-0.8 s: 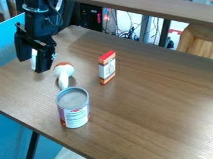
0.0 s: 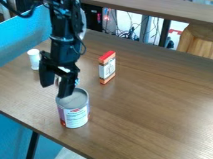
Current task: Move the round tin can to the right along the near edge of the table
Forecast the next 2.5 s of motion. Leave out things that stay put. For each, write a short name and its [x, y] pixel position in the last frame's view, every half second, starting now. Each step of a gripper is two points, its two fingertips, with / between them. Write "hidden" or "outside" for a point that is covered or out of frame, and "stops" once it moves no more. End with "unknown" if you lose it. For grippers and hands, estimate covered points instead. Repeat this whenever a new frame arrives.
round tin can: [73, 108] [90, 116] [107, 124] [145, 144] [150, 151] [145, 154]
black robot gripper: [48, 85]/[65, 96] [65, 96]/[82, 107] [82, 106]/[98, 119] [117, 127]/[135, 145] [115, 124]/[136, 144] [104, 116]/[128, 137]

